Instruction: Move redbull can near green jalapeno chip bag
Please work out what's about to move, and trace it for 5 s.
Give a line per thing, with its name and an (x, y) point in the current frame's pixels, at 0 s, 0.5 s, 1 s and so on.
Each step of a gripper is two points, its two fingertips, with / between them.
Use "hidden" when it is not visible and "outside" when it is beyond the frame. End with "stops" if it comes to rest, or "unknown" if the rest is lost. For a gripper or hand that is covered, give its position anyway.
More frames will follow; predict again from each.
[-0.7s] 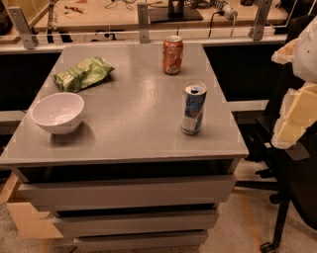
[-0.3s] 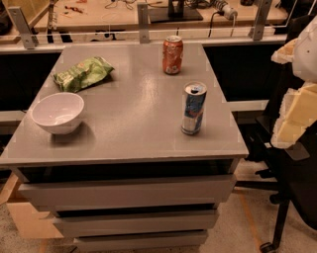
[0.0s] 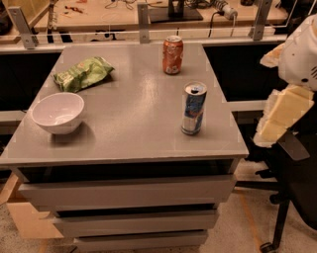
blue and silver Red Bull can: (193, 108) (193, 108) (193, 108) (193, 108) (191, 109) (187, 110) (184, 112) (185, 104) (186, 96) (179, 86) (157, 75)
robot gripper with yellow fingers: (260, 142)/(262, 62) (228, 138)/(239, 69) (203, 134)/(221, 73) (188, 132)/(209, 75) (180, 127)/(199, 79) (175, 120)/(189, 85) (170, 113)/(179, 91) (171, 104)/(180, 82) (172, 94)/(182, 74) (165, 83)/(175, 63) (145, 71)/(155, 52)

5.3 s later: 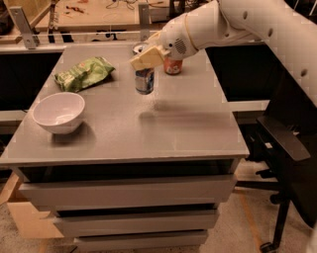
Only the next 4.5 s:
blue and silver Red Bull can: (144, 68) (128, 67) (121, 67) (116, 66) (113, 65) stops
robot gripper with yellow fingers: (132, 63)/(142, 45) (116, 63)/(125, 46) (109, 63)/(118, 46) (104, 61)/(113, 45) (101, 59)/(110, 44) (100, 60)/(108, 44) (98, 62)/(108, 44) (99, 65)/(112, 42) (105, 68)/(124, 34) (114, 66)/(136, 29)

